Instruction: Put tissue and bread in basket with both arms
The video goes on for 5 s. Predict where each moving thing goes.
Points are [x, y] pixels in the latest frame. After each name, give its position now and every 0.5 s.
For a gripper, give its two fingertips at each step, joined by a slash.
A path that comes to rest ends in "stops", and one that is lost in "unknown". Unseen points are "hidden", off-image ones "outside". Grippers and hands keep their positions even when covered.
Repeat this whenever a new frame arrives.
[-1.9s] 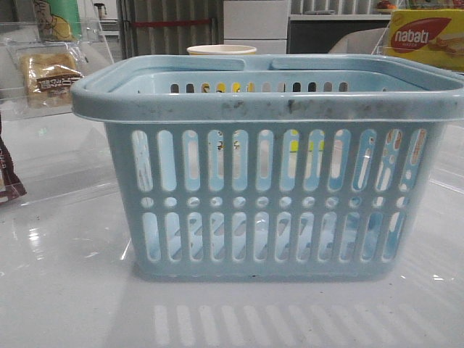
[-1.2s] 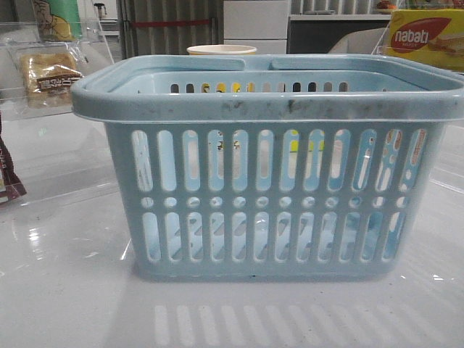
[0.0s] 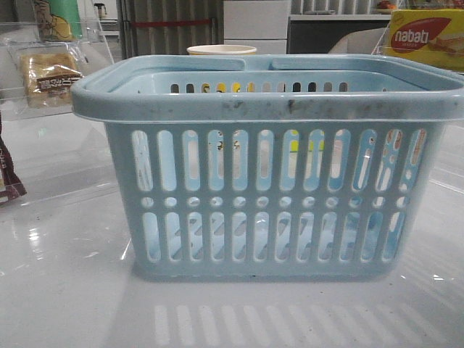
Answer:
right gripper: outside outside outside outside outside outside [460, 63]/[463, 66] outside outside outside [251, 89]/[307, 83]

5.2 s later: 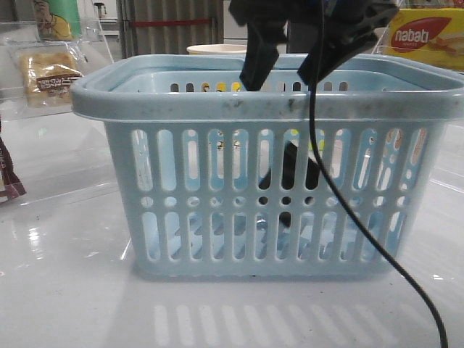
bread in clear wrapper: [49, 78] [49, 78] [49, 78] [49, 78] [49, 78] [49, 78] [57, 55] [66, 27] [85, 19] [141, 93] [197, 167]
black tissue pack: [289, 184] [316, 203] [338, 217] stops
left gripper: outside outside outside [23, 22]/[0, 26] [51, 63]/[0, 67] [54, 68]/[4, 72] outside outside outside outside [241, 72]/[206, 68]

